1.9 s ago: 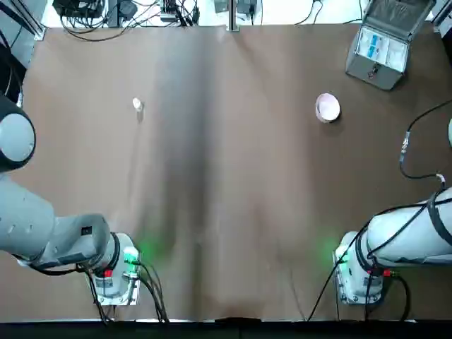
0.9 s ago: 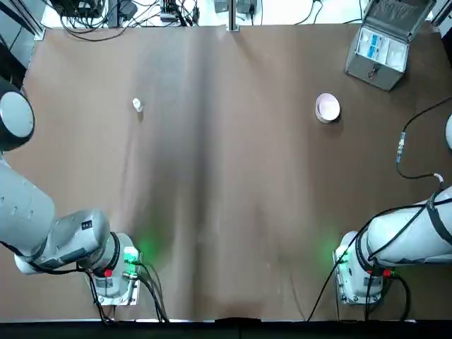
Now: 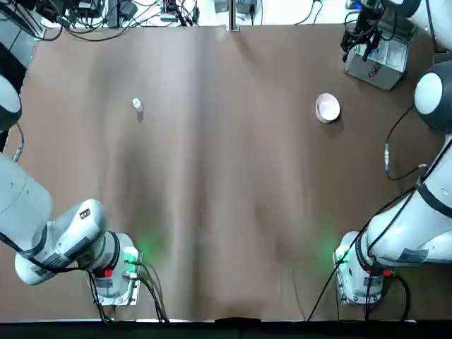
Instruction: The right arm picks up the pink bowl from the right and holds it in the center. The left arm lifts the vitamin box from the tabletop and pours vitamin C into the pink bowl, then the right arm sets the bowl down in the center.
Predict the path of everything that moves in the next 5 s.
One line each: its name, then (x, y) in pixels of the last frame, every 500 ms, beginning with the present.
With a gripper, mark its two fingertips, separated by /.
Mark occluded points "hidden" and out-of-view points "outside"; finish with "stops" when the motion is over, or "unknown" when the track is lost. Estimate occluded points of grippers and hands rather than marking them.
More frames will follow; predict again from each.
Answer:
pink bowl: (328, 108) (328, 108) (328, 108) (328, 108) (328, 108) (328, 108) (325, 105) (320, 100) (310, 92) (284, 77) (263, 78)
left gripper: (67, 23)/(71, 7) (83, 43)/(81, 31) (93, 66)/(94, 51) (102, 89)/(107, 71) (110, 99)/(116, 79) (121, 109)/(127, 88) (129, 113)/(134, 93) (134, 114)/(139, 96) (139, 115)/(143, 99) (140, 112)/(144, 102) (142, 109)/(145, 100)
right gripper: (344, 61)/(364, 61) (335, 79)/(354, 81) (336, 91)/(351, 93) (338, 102)/(348, 104) (338, 106)/(345, 108) (337, 108)/(342, 110) (334, 105)/(338, 106) (330, 100)/(334, 101) (321, 93)/(324, 93) (295, 81)/(298, 81) (274, 84)/(276, 84)

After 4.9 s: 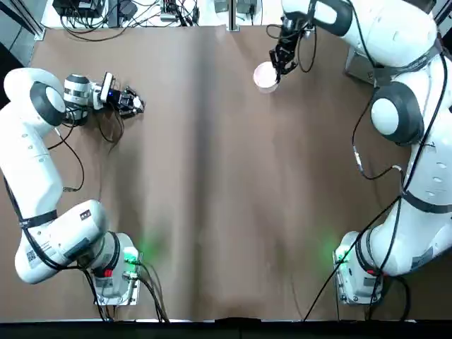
pink bowl: (266, 77) (244, 87) (237, 86) (231, 84) (227, 83) stops
small white vitamin bottle: (138, 104) (142, 91) (158, 74) (175, 57) (190, 44) (202, 47) (214, 51) (220, 59) stops
left gripper: (141, 111)/(144, 102) (145, 98)/(148, 88) (161, 81)/(164, 71) (178, 64)/(180, 54) (193, 51)/(195, 42) (205, 54)/(207, 44) (216, 58)/(218, 49) (221, 65)/(223, 56) stops
right gripper: (277, 82)/(279, 82) (252, 94)/(254, 94) (243, 94)/(245, 94) (235, 92)/(237, 92) (229, 91)/(232, 91) stops

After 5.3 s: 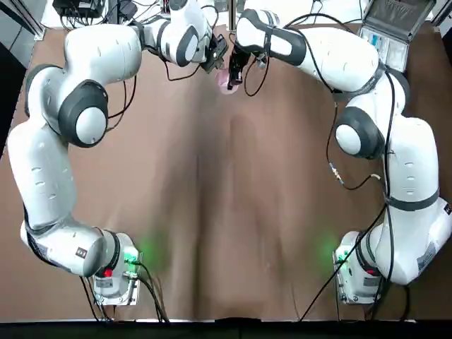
small white vitamin bottle: (221, 61) (222, 62) (224, 62) (225, 63) (226, 64) (226, 65) (225, 64) (223, 62) (219, 56) (219, 57) (210, 47)
left gripper: (222, 66)/(225, 57) (223, 67)/(227, 58) (225, 67)/(229, 58) (227, 68)/(230, 58) (228, 68)/(230, 59) (228, 68)/(230, 59) (228, 67)/(230, 58) (226, 65)/(228, 55) (222, 60)/(224, 50) (219, 63)/(223, 53) (211, 54)/(214, 44)

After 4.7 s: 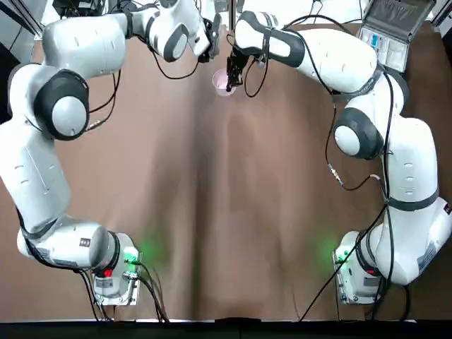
pink bowl: (224, 82) (223, 84) (225, 90) (230, 94) stops
small white vitamin bottle: (213, 52) (206, 43) (188, 36) (162, 41) (146, 53) (143, 70) (143, 87) (143, 94) stops
left gripper: (214, 57)/(218, 48) (208, 51)/(210, 41) (190, 44)/(193, 34) (165, 49)/(167, 38) (149, 60)/(151, 50) (146, 77)/(148, 67) (147, 93)/(148, 83) (148, 100)/(149, 90) (145, 102)/(146, 85) (139, 85)/(141, 63) (143, 61)/(147, 37)
right gripper: (227, 91)/(230, 91) (228, 94)/(230, 94) (231, 99)/(233, 99) (237, 102)/(239, 102) (238, 101)/(240, 101) (236, 101)/(239, 103) (233, 96)/(239, 102) (233, 82)/(243, 91) (254, 58)/(266, 68) (299, 30)/(314, 38) outside

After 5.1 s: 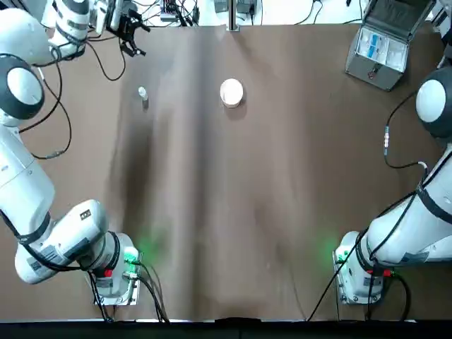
left gripper: (145, 54)/(150, 30) (159, 45)/(163, 22) (161, 34)/(166, 13) (157, 22)/(162, 3) (156, 12)/(160, 0) (149, 8)/(153, 0) outside outside outside outside outside

